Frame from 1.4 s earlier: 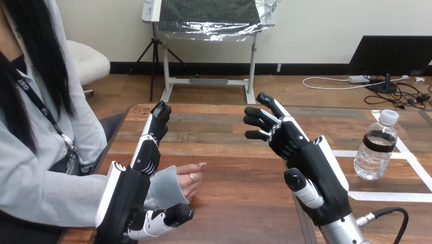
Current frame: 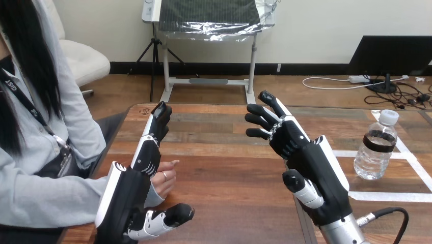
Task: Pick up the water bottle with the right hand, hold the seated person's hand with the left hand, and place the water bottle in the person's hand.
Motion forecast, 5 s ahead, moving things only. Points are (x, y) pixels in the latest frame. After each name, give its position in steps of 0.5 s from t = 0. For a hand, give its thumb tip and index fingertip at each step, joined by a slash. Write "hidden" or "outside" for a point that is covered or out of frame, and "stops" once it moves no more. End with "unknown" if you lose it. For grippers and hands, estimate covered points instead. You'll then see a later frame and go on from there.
right robot hand: (288, 174)/(261, 94) (304, 160)/(289, 75) (319, 146)/(317, 56) (344, 128)/(360, 34) (368, 111)/(402, 30) (388, 99)/(430, 33) (396, 91)/(431, 44) (400, 80)/(431, 55) (396, 90)/(431, 75) (388, 104)/(431, 94) (381, 114)/(430, 106)

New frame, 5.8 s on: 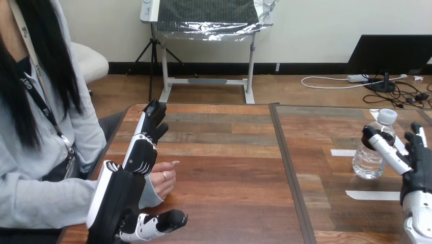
clear water bottle with black band: (375, 146) (375, 146) (375, 146) (375, 146) (375, 146) (375, 146) (375, 145) (374, 145) (373, 144) (368, 144) (364, 144)
left robot hand: (186, 218)/(156, 100) (186, 218)/(156, 101) (185, 219)/(155, 101) (185, 220)/(155, 101) (182, 222)/(151, 102) (181, 227)/(149, 103) (179, 231)/(147, 104) (175, 234)/(143, 105) (171, 237)/(140, 106) (168, 241)/(142, 107) (165, 243)/(144, 108)
right robot hand: (367, 129)/(415, 124) (362, 132)/(411, 127) (357, 135)/(406, 129) (352, 138)/(402, 132) (351, 141)/(399, 138) (350, 141)/(398, 139) (348, 138)/(398, 136) (347, 134)/(398, 134) (347, 132)/(396, 131) (348, 134)/(389, 129) (349, 136)/(382, 126)

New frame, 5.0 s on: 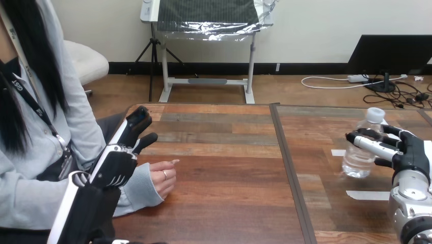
clear water bottle with black band: (364, 144) (351, 145) (336, 145) (323, 143) (317, 139) (311, 134) (305, 131) (299, 128) (294, 125) (290, 123) (284, 118)
left robot hand: (165, 243)/(144, 108) (163, 243)/(147, 115) (163, 243)/(149, 115) (165, 243)/(152, 114) (169, 243)/(156, 111) (174, 243)/(159, 108) (180, 239)/(159, 108) (186, 234)/(159, 109) (187, 227)/(154, 107) (186, 225)/(153, 111) (167, 223)/(146, 121)
right robot hand: (349, 136)/(382, 126) (343, 135)/(371, 133) (330, 134)/(358, 133) (317, 132)/(345, 132) (312, 127)/(340, 128) (306, 123)/(335, 124) (299, 120)/(329, 119) (292, 117)/(323, 115) (287, 115)/(316, 110) (282, 111)/(311, 105) (277, 106)/(306, 97)

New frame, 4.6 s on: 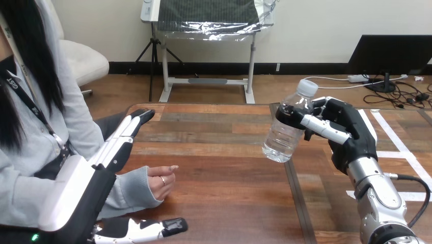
clear water bottle with black band: (289, 122) (283, 117) (276, 113) (271, 110) (270, 112) (265, 117) (261, 122) (257, 125) stops
left robot hand: (186, 224)/(153, 112) (162, 222)/(144, 123) (142, 217)/(137, 131) (131, 214)/(134, 140) (130, 219)/(136, 153) (133, 224)/(141, 163) (136, 229)/(146, 174) (140, 235)/(151, 184) (143, 240)/(156, 190) (145, 237)/(157, 179) (146, 232)/(157, 161)
right robot hand: (281, 111)/(311, 104) (276, 105)/(305, 96) (270, 100)/(300, 87) (266, 96)/(297, 81) (264, 99)/(294, 83) (260, 104)/(288, 89) (255, 110)/(281, 96) (251, 114)/(276, 100) (247, 115)/(272, 99) stops

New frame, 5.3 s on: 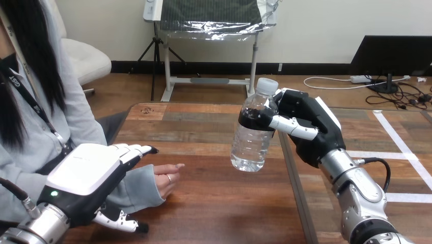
clear water bottle with black band: (254, 126) (256, 124) (257, 123) (258, 122) (259, 122) (260, 121) (265, 122) (268, 123) (274, 122) (278, 128) (278, 135)
left robot hand: (147, 229)/(157, 151) (144, 223)/(151, 144) (138, 219)/(144, 144) (127, 221)/(133, 152) (124, 219)/(125, 157) (123, 212)/(122, 160) (123, 209)/(121, 162) (123, 207)/(120, 162) (122, 205)/(121, 160) stops
right robot hand: (248, 115)/(273, 96) (250, 112)/(275, 93) (250, 112)/(276, 92) (251, 111)/(277, 92) (252, 109)/(278, 90) (253, 108)/(280, 88) (258, 110)/(285, 87) (260, 110)/(287, 89) (267, 110)/(292, 92) (272, 116)/(296, 101) (274, 123)/(295, 110)
person's hand: (184, 165)/(180, 176) (187, 170)/(182, 180) (190, 173)/(182, 182) (190, 173)/(182, 182) (192, 174)/(184, 182) (195, 175)/(186, 183) (197, 173)/(187, 182) (199, 173)/(189, 180) (199, 173)/(190, 180) (198, 171)/(190, 179) (197, 170)/(189, 178)

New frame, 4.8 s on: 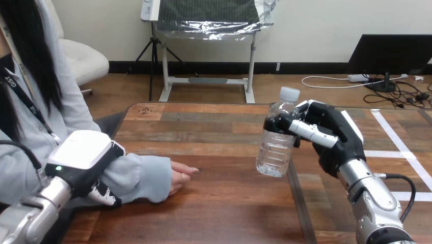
clear water bottle with black band: (279, 133) (277, 138) (275, 141) (271, 145) (266, 149) (257, 153) (246, 155) (230, 156) (217, 159) (208, 160) (208, 160)
left robot hand: (120, 204)/(124, 157) (120, 204)/(123, 163) (120, 207)/(122, 167) (122, 212)/(124, 171) (123, 219)/(126, 176) (125, 226)/(129, 180) (128, 231)/(133, 184) (137, 230)/(144, 179) (146, 222)/(150, 171) (152, 217)/(153, 165) (154, 214)/(156, 164)
right robot hand: (273, 121)/(296, 108) (275, 124)/(295, 113) (274, 127)/(293, 118) (269, 131)/(288, 122) (261, 136)/(280, 127) (252, 140)/(270, 131) (241, 143)/(259, 133) (221, 146)/(240, 131) (206, 151)/(225, 133) (196, 154)/(216, 135) (194, 155)/(214, 133)
person's hand: (198, 170)/(190, 178) (195, 171)/(188, 179) (193, 171)/(186, 181) (191, 176)/(187, 186) (192, 183)/(193, 197) (193, 181)/(207, 208) (195, 180)/(220, 216) (200, 172)/(237, 210) (194, 162)/(243, 193) (189, 158)/(242, 181) (190, 160)/(239, 175)

